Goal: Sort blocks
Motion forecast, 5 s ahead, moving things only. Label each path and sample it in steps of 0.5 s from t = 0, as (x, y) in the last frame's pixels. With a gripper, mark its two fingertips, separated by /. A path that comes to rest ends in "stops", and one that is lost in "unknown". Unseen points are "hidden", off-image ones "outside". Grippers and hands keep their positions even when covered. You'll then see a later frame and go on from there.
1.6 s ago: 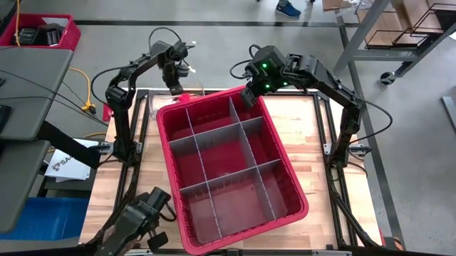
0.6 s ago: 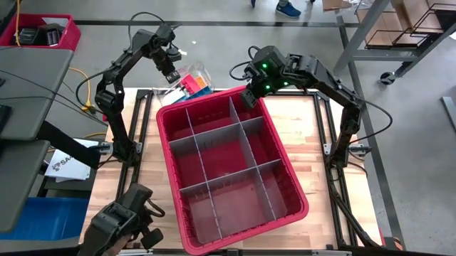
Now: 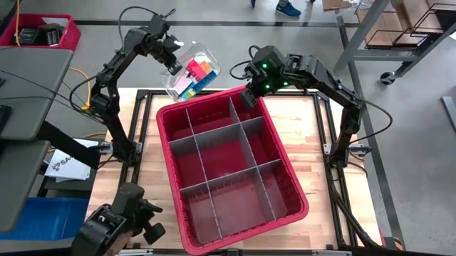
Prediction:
red divided bin: (231, 169) (231, 169) (231, 169) (231, 169) (231, 169) (231, 169) (232, 154) (234, 143) stops
clear plastic container: (190, 72) (190, 63) (191, 58) (193, 65) (196, 76) (191, 88) (191, 97) (186, 110) (178, 154) (156, 214) (135, 235)
white card: (182, 84) (182, 75) (183, 70) (183, 78) (187, 93) (183, 108) (183, 115) (176, 127) (165, 164) (141, 212) (123, 230)
black pen: (186, 78) (186, 69) (186, 63) (187, 71) (191, 86) (187, 100) (185, 108) (179, 121) (171, 160) (151, 209) (133, 228)
large blue block: (203, 82) (204, 71) (206, 66) (208, 77) (214, 89) (212, 101) (212, 113) (204, 128) (191, 175) (169, 235) (146, 253)
red block: (196, 70) (196, 59) (196, 53) (199, 62) (203, 73) (200, 85) (202, 95) (198, 107) (192, 152) (174, 212) (155, 231)
orange block: (205, 68) (205, 57) (206, 50) (210, 60) (215, 71) (213, 82) (215, 92) (212, 106) (206, 155) (188, 219) (169, 237)
green and teal block: (188, 95) (189, 85) (189, 80) (189, 90) (192, 105) (188, 121) (187, 131) (177, 143) (160, 182) (133, 232) (112, 250)
small blue block: (188, 87) (189, 78) (189, 73) (190, 82) (194, 97) (191, 112) (190, 122) (182, 134) (169, 173) (145, 224) (124, 243)
robot's left gripper: (175, 63)/(175, 63) (176, 49)/(176, 49) (173, 43)/(173, 43) (176, 50)/(176, 50) (177, 62)/(177, 62) (173, 74)/(173, 74) (175, 81)/(175, 81) (171, 84)/(171, 84) (167, 130)/(167, 130) (161, 183)/(161, 183) (136, 206)/(136, 206)
robot's right gripper: (241, 94)/(241, 94) (247, 89)/(247, 89) (255, 82)/(255, 82) (255, 97)/(255, 97) (241, 105)/(241, 105) (233, 102)/(233, 102) (233, 86)/(233, 86) (230, 77)/(230, 77) (251, 93)/(251, 93) (261, 109)/(261, 109) (261, 123)/(261, 123)

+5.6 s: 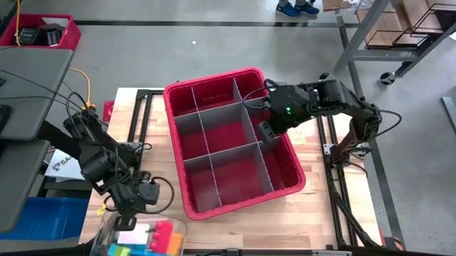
red divided bin: (234, 143) (234, 143) (235, 140) (238, 133) stops
clear plastic container: (140, 240) (156, 238) (169, 235) (170, 222) (158, 213) stops
white card: (133, 233) (149, 230) (162, 226) (163, 214) (153, 203) (153, 202) (154, 202) hidden hidden hidden hidden
black pen: (143, 232) (156, 229) (167, 226) hidden hidden hidden hidden hidden hidden (162, 201) (163, 201)
large blue block: (146, 254) (163, 251) (179, 246) (178, 232) (158, 224) stops
red block: (162, 237) (173, 233) (183, 227) (184, 214) (175, 211) stops
orange block: (175, 243) (186, 239) (195, 232) (195, 218) (185, 216) stops
green and teal block: (119, 251) (136, 248) (151, 244) (153, 230) (140, 210) hidden hidden hidden hidden (139, 213) (139, 213)
small blue block: (133, 247) (149, 243) (162, 237) (163, 222) (154, 205) (154, 205) (155, 205) hidden hidden (155, 205) (155, 205)
robot's left gripper: (144, 212)/(144, 212) (165, 212)/(165, 212) (171, 208)/(171, 208) (173, 191)/(173, 191) (170, 188)/(170, 189) (145, 207)/(143, 215) (156, 197)/(151, 208) (156, 189)/(151, 198) (154, 198)/(154, 198) (148, 193)/(148, 193) (149, 196)/(149, 196)
robot's right gripper: (257, 132)/(257, 132) (258, 137)/(258, 137) (258, 137)/(258, 137) (263, 171)/(263, 171) (242, 173)/(242, 173) (230, 170)/(230, 169) (228, 172)/(231, 165) stops

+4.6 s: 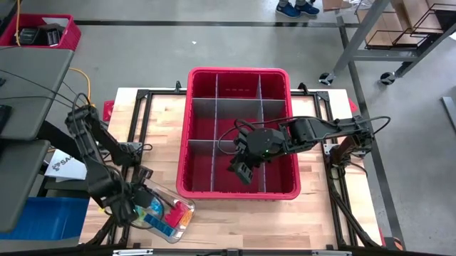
white card: hidden hidden (193, 169) (197, 171) (201, 174) stops
robot's left gripper: (146, 194)/(146, 194) (159, 187)/(159, 187) (188, 157)/(188, 157) (191, 163)/(190, 163) (174, 169)/(170, 175) (161, 197)/(156, 208) (164, 196)/(160, 207) (167, 196)/(164, 204) (165, 200)/(162, 205) (163, 204)/(160, 209) (166, 201)/(163, 206)
robot's right gripper: (227, 169)/(230, 163) (229, 171)/(231, 164) (228, 160)/(230, 153) (228, 161)/(230, 154) (228, 160)/(229, 154) (228, 157)/(230, 151) (227, 155)/(230, 150) (227, 155)/(229, 150) (227, 153)/(229, 148) stops

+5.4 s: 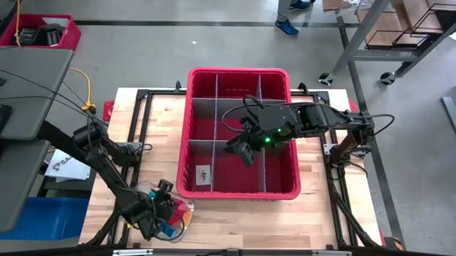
black pen: hidden hidden hidden (172, 192) (211, 176) (234, 170) (234, 180) (234, 189) stops
robot's left gripper: (171, 199)/(169, 204) (171, 199)/(168, 204) (171, 199)/(171, 199) (157, 199)/(157, 200) (216, 167)/(216, 167) (248, 172)/(247, 175) (245, 158)/(246, 171) (210, 169)/(209, 183) (159, 199)/(153, 213) (158, 211)/(150, 222) (160, 211)/(152, 222)
robot's right gripper: (224, 150)/(227, 145) (224, 150)/(227, 145) (224, 150)/(227, 145) (226, 154)/(228, 149) (244, 133)/(245, 128) (249, 127)/(250, 121) (249, 127)/(250, 122) (249, 127)/(250, 121) (249, 122)/(250, 116) stops

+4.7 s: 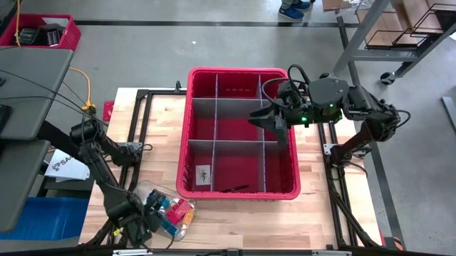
large blue block: (164, 223) (164, 223) (162, 225) (161, 220) (160, 209) (162, 204) stops
robot's left gripper: (157, 211)/(149, 222) (161, 211)/(153, 223) (163, 213)/(155, 224) (155, 213)/(151, 219) (150, 204)/(147, 210) (157, 195)/(154, 202) (157, 196)/(154, 203) stops

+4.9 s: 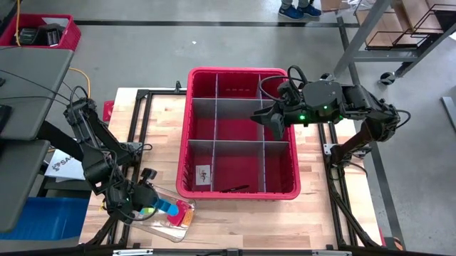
large blue block: (164, 206) (165, 206) (165, 206) (165, 206) (165, 206) (165, 206) (164, 206) (172, 179) (190, 136) (199, 93) (190, 59)
robot's left gripper: (156, 199)/(153, 206) (156, 199)/(153, 206) (156, 199)/(153, 206) (156, 199)/(153, 206) (156, 199)/(153, 206) (156, 199)/(153, 206) (155, 200)/(152, 207) (169, 188)/(166, 195) (191, 136)/(191, 145) (198, 100)/(201, 107) (187, 66)/(191, 71)
robot's right gripper: (251, 118)/(254, 114) (251, 119)/(254, 115) (251, 120)/(254, 116) (251, 121)/(254, 117) (251, 121)/(254, 118) (251, 121)/(254, 117) (251, 124)/(254, 120) (252, 124)/(254, 120) (253, 126)/(255, 119) (255, 93)/(258, 86) (260, 66)/(265, 61)

